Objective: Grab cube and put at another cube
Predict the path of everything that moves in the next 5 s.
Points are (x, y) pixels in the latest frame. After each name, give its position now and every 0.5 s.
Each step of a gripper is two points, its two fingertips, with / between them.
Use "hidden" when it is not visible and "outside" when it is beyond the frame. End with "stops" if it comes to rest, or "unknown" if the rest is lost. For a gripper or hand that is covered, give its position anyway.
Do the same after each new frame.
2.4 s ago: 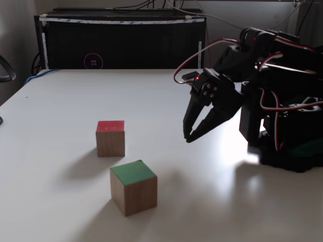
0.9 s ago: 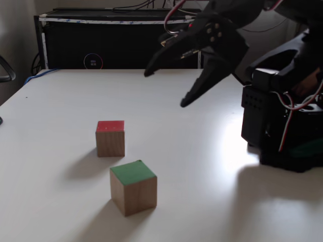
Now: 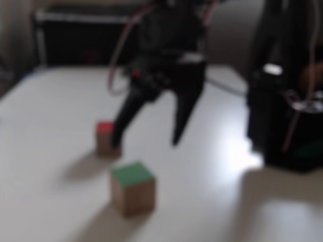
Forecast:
green-topped wooden cube: (134, 187) (134, 187) (134, 187) (136, 186) (139, 185) (133, 159) (118, 106) (118, 94) (118, 102) (113, 106) (111, 111)
gripper: (171, 146)/(119, 155) (159, 166)/(104, 182) (155, 176)/(105, 198) (156, 184)/(114, 204) (154, 188)/(126, 200) (149, 170)/(119, 179) (130, 112)/(100, 111) (131, 101)/(105, 99) (131, 109)/(106, 107) (126, 114)/(101, 113) (123, 120)/(98, 119)

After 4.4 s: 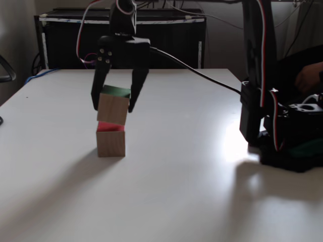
green-topped wooden cube: (114, 105) (111, 110) (109, 113) (108, 113) (107, 113) (108, 112) (115, 114) (112, 114) stops
gripper: (126, 113)/(101, 111) (125, 120)/(99, 119) (121, 122)/(96, 121) (121, 124)/(96, 123) (120, 123)/(95, 123) (122, 124)/(97, 124) (132, 127)/(99, 130) (126, 112)/(86, 113) (138, 72)/(94, 61) (178, 49)/(155, 17) (172, 103)/(167, 98)

